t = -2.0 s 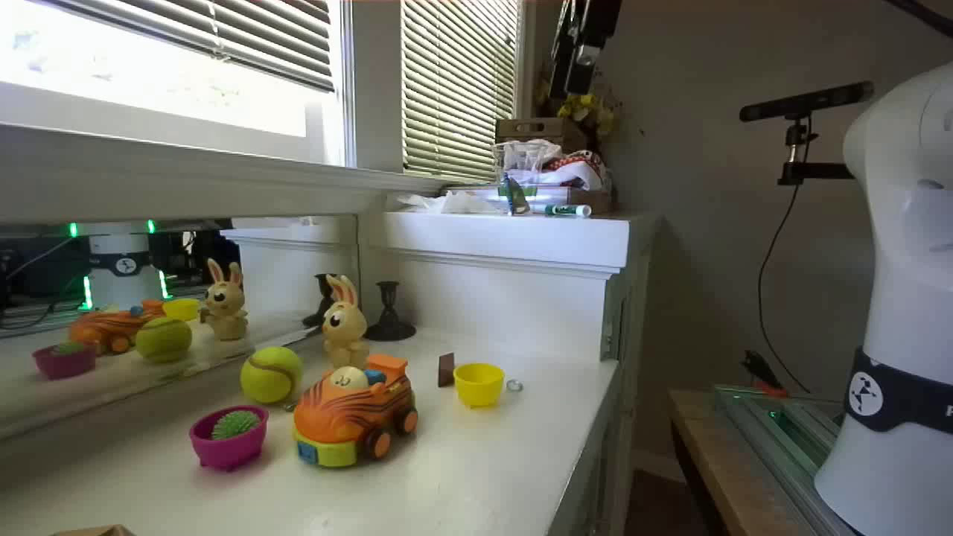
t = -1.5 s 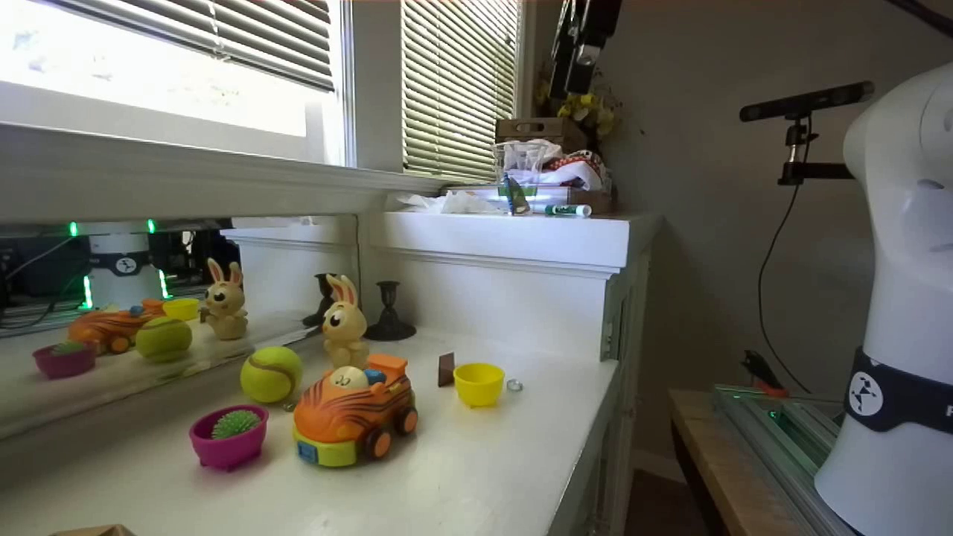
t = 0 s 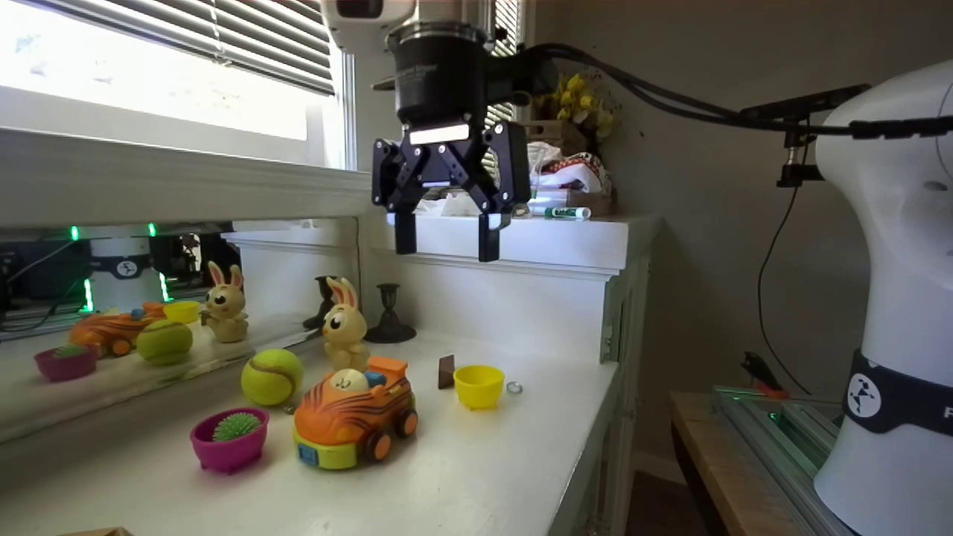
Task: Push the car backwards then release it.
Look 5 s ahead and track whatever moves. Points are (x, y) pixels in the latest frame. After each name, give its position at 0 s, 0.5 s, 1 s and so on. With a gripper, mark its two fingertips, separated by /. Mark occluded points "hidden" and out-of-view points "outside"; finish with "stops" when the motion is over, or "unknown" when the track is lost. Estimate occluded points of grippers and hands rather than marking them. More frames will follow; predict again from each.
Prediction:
orange tiger toy car: (354, 412) (354, 412) (354, 412) (354, 412) (354, 412) (354, 412) (354, 414) (348, 421) (327, 436) (307, 452) (259, 485)
gripper: (409, 253)/(484, 260) (366, 296)/(431, 316) (363, 305)/(424, 327) (358, 310)/(416, 335) (338, 347)/(398, 378) (323, 376)/(387, 405) (316, 384)/(384, 411) (319, 394)/(379, 418) (309, 400)/(372, 425) (273, 416)/(348, 445) (227, 427)/(304, 465)

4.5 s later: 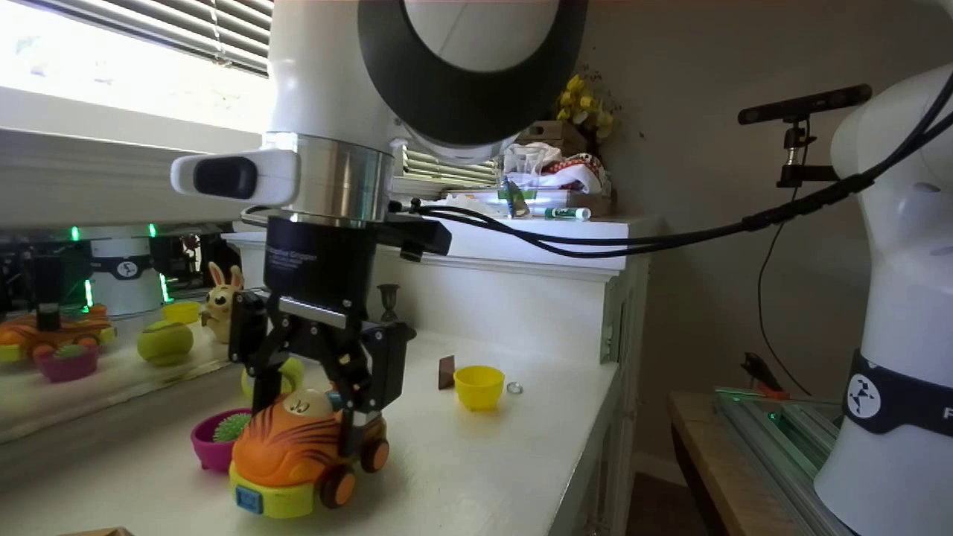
orange tiger toy car: (305, 453) (255, 487) (205, 521) (194, 535) (207, 535) (239, 521) (298, 476) (344, 452) (384, 427) (402, 415) (417, 405)
gripper: (270, 418)/(346, 447) (224, 428)/(300, 467) (166, 476)/(241, 530) (145, 522)/outside (155, 513)/outside (194, 485)/(269, 533) (264, 444)/(329, 482) (311, 420)/(375, 452) (352, 399)/(413, 427) (370, 389)/(429, 416) (386, 382)/(443, 407)

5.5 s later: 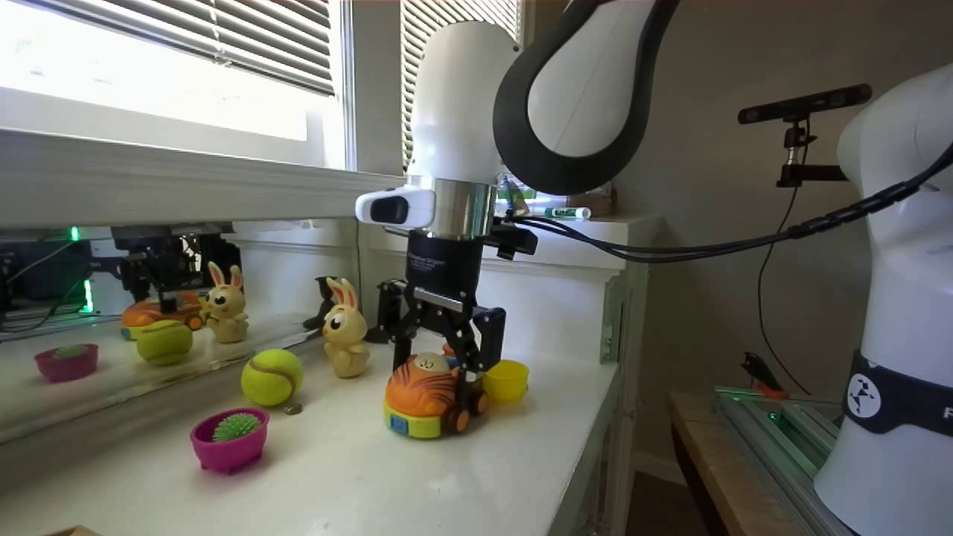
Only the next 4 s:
orange tiger toy car: (432, 396) (444, 396) (433, 408) (335, 477) hidden hidden hidden hidden hidden
gripper: (403, 373)/(458, 397) (419, 380)/(483, 406) (415, 366)/(482, 391) (411, 337)/(480, 363) (404, 322)/(475, 351) stops

